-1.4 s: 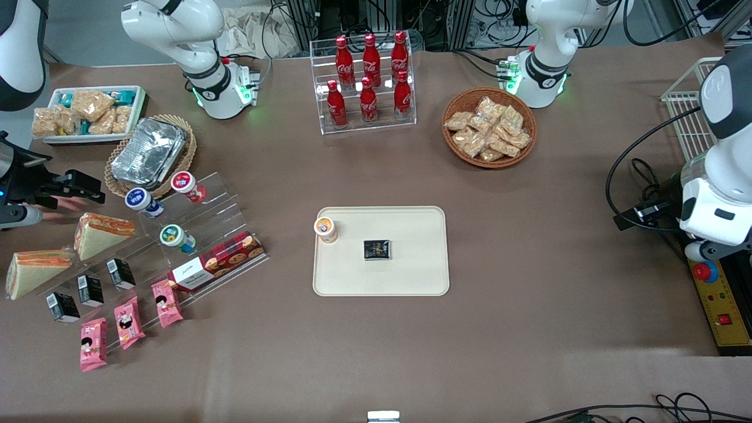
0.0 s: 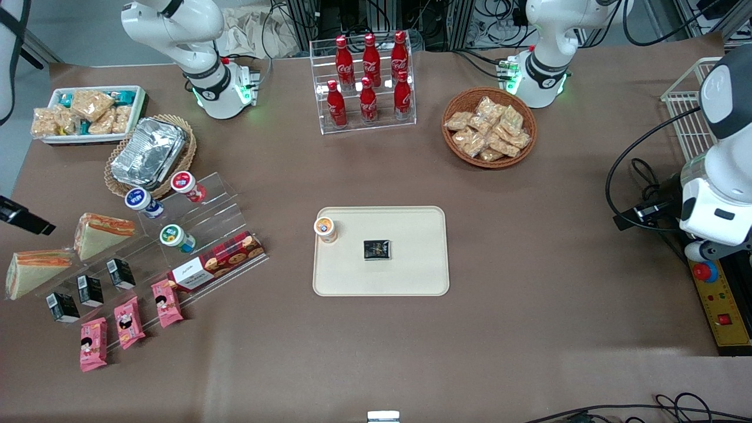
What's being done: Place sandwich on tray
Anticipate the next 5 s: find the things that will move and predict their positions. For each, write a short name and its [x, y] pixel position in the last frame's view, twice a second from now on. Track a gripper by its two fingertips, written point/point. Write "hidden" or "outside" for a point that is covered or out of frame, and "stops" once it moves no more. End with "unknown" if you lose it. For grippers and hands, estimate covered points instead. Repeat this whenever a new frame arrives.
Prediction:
wrapped triangular sandwich: [34, 271] [34, 271] [34, 271] [34, 271] [34, 271] [34, 271] [34, 271] [32, 274] [24, 274] [34, 281] [96, 289]
gripper: [18, 211]/[53, 230] [10, 215]/[32, 243] [1, 227]/[16, 258] outside/[9, 274] [10, 252]/[18, 282] [27, 256]/[34, 285] [34, 258]/[40, 285] [35, 264]/[40, 279] [22, 263]/[34, 275] [29, 269]/[44, 279] [87, 276]/[105, 281]

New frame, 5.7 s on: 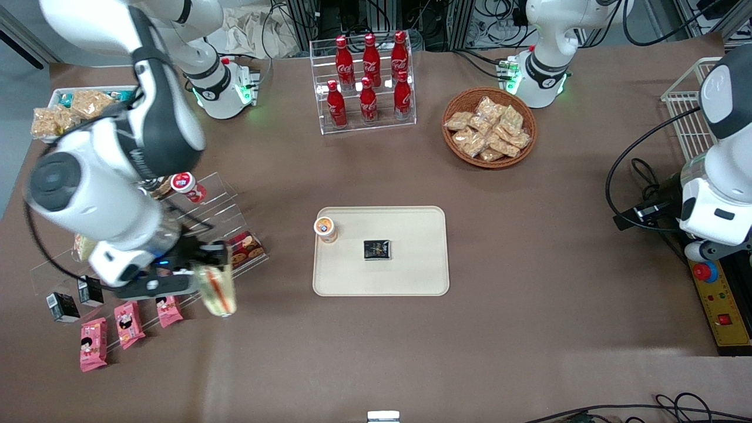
wrapped triangular sandwich: [216, 288] [315, 282] [339, 280] [358, 278] [376, 275] [380, 274] [383, 268] stops
gripper: [204, 270]/[222, 268] [294, 273]/[309, 263] [352, 254]/[359, 248] [365, 269]/[368, 263] [368, 274]/[371, 268] [371, 276]/[373, 270] [377, 275]/[378, 264] [376, 282]/[380, 255] [375, 287]/[380, 259] [350, 287]/[362, 255] [272, 286]/[297, 253]

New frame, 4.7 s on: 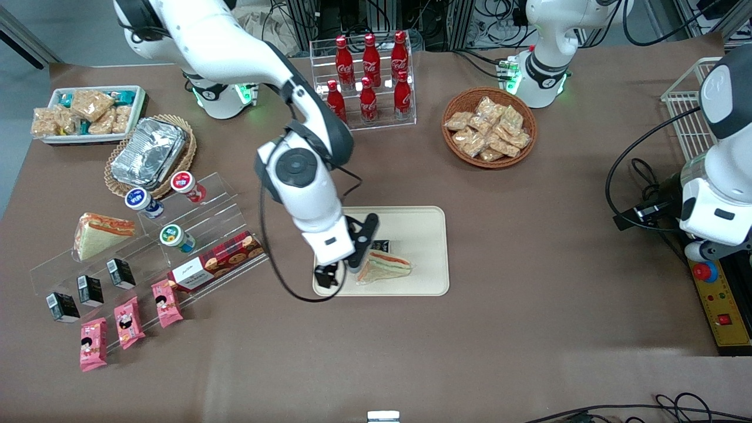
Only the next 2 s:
gripper: [334, 283]/[349, 251] [235, 290]/[264, 258] [144, 290]/[185, 267] [43, 253]/[89, 243] [5, 212]/[51, 208]

